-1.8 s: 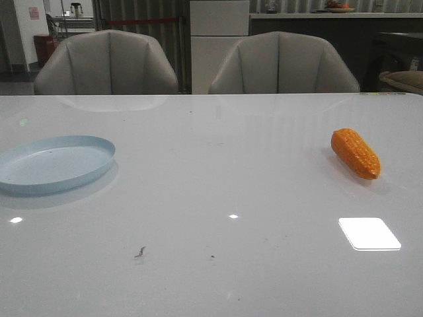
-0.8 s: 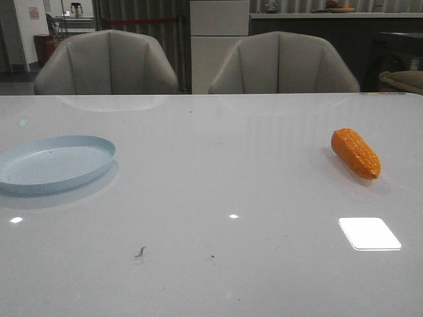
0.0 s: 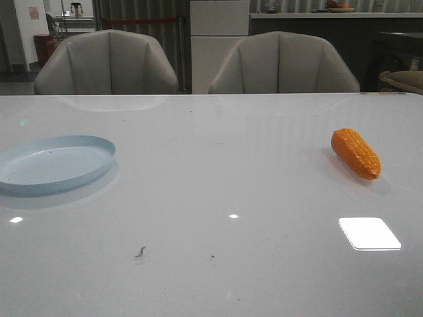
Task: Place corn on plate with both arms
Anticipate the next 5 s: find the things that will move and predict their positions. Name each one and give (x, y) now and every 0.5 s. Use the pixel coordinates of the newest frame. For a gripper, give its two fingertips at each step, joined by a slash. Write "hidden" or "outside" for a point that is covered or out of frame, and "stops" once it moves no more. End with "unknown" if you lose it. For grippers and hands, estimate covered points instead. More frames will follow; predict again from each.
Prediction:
light blue plate: (54, 164) (54, 164) (54, 164) (54, 164) (54, 164) (54, 164) (60, 156) (86, 152) (136, 158) (187, 164) (205, 166)
robot's left gripper: outside outside outside outside outside outside/(8, 159) outside/(4, 172) (39, 115)/(45, 112) (128, 102)/(134, 98) (157, 160)/(164, 157) (135, 145)/(150, 139)

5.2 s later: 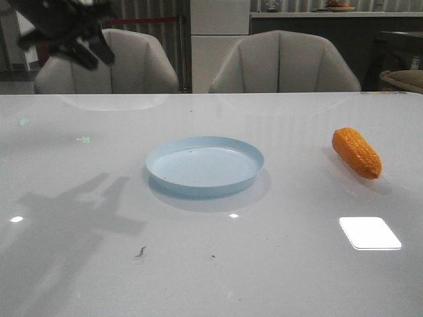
orange corn cob: (356, 153) (356, 153) (356, 153) (356, 153) (356, 153) (345, 136) (325, 108) (243, 99) (204, 137) (201, 158) (202, 160)
robot's left gripper: (102, 72)/(117, 67) outside outside stops
robot's right gripper: outside outside (371, 39)/(414, 44) (340, 126)/(378, 130) (336, 155)/(372, 159) (338, 156)/(367, 159) (307, 109)/(333, 112) (224, 91)/(250, 93) (182, 141)/(208, 139) (182, 166)/(213, 163) (180, 126)/(212, 125)

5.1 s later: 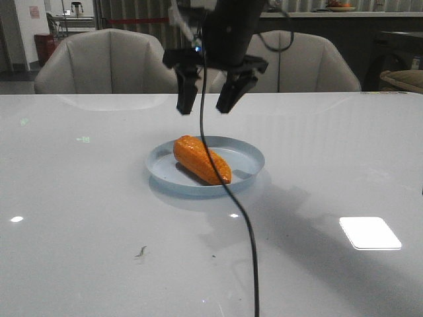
robot's right gripper: (183, 112)/(215, 112) outside outside outside outside outside stops

